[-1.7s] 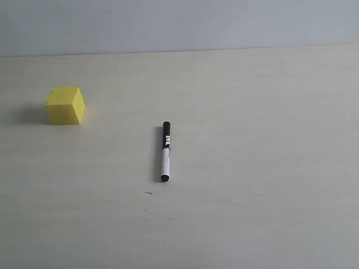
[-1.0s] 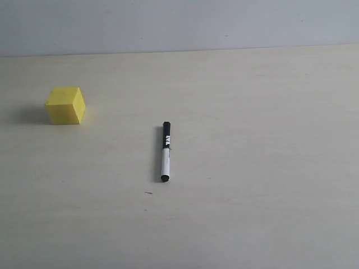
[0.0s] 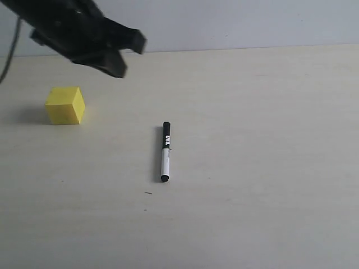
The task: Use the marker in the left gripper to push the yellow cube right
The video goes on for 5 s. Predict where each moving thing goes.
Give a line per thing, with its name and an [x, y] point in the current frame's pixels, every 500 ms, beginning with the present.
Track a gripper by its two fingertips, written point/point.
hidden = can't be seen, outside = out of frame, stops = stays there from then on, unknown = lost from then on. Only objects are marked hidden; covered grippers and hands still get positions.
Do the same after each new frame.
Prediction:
yellow cube: [65, 105] [65, 105] [65, 105] [65, 105] [65, 105] [65, 105] [65, 105] [65, 105] [65, 105] [65, 105] [94, 106]
black and white marker: [165, 151] [165, 151] [165, 151] [165, 151] [152, 144] [83, 108] [15, 72] [2, 89] [8, 102] [17, 108] [47, 106]
robot's left gripper: [118, 75]/[121, 75] [151, 115]/[173, 115] [149, 142]/[177, 143] [153, 148]/[180, 148] [152, 155]/[179, 156] [157, 148]/[166, 151] outside outside outside [22, 108]/[18, 115] [10, 109]/[7, 116]

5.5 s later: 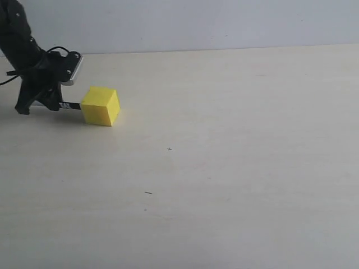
yellow cube: [100, 106] [113, 107] [123, 108] [142, 107] [162, 103] [167, 103] [169, 104] [177, 105] [192, 105] [200, 104] [205, 100]
black and white marker: [55, 104] [58, 106] [63, 112] [76, 114] [87, 112] [113, 118] [120, 106] [119, 102] [140, 109] [148, 113] [153, 108]
robot's left gripper: [59, 104]/[55, 111] [37, 107]/[34, 114] [82, 111]/[78, 117] [74, 118]/[72, 125] [92, 112]/[90, 119] [123, 117]/[120, 124] [95, 90]/[93, 97] [118, 99]/[115, 105] [135, 112]/[133, 118] [132, 110]/[132, 116] [159, 108]/[160, 115]

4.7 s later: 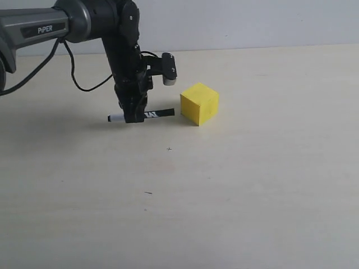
yellow cube: [200, 104] [209, 97] [210, 97] [223, 92] [223, 92] [223, 92] [224, 93] [233, 93] [239, 94] stops
black and white marker: [141, 115] [161, 103] [160, 98] [163, 85] [163, 86] [163, 87] [163, 88] [163, 82] [160, 71] [168, 74] [179, 82]
robot's left gripper: [139, 116]/[139, 123] [158, 103]/[159, 110] [160, 99]/[162, 106] [159, 85]/[160, 93] [143, 85]/[143, 92] [151, 87]/[151, 94] [160, 87]/[159, 94] [180, 87]/[179, 94] [155, 67]/[157, 75] [130, 65]/[133, 75] [158, 82]/[160, 92]

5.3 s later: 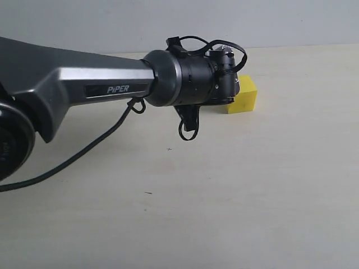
yellow cube: [239, 94] [240, 94] [241, 94] [244, 94] [249, 92] [253, 92] [257, 91] [258, 91] stops
black and white marker: [185, 87] [192, 91] [199, 95] [206, 98] [203, 91] [209, 93] [214, 94] [215, 94] [216, 94] [216, 87] [199, 86]
robot's left gripper: [171, 84]/[173, 93] [181, 95]/[182, 104] [186, 97]/[187, 106] [199, 91]/[201, 100] [188, 88]/[191, 96] [195, 87]/[198, 95] [202, 88]/[204, 97] [211, 89]/[213, 98] [210, 91]/[213, 99] [209, 90]/[211, 99] [204, 83]/[211, 90]

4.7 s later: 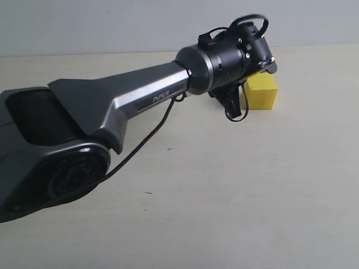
black and white marker: [216, 82] [188, 89] [155, 131] [167, 140] [160, 148] [165, 154] [171, 155] stops
robot's left gripper: [210, 81]/[213, 89] [182, 89]/[191, 95] [152, 133]/[163, 136] [166, 144]/[177, 144] [159, 152]/[170, 150] [163, 159]/[173, 158] [166, 157]/[179, 155] [165, 158]/[180, 156] [185, 128]/[186, 128] [182, 140]/[183, 140] [166, 148]/[166, 148]

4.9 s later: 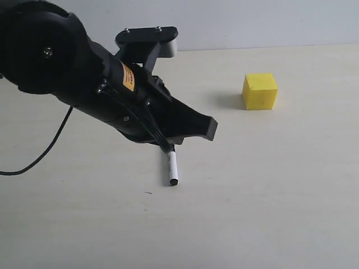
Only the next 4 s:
robot's left gripper: [180, 140]/[180, 140] outside outside outside stops

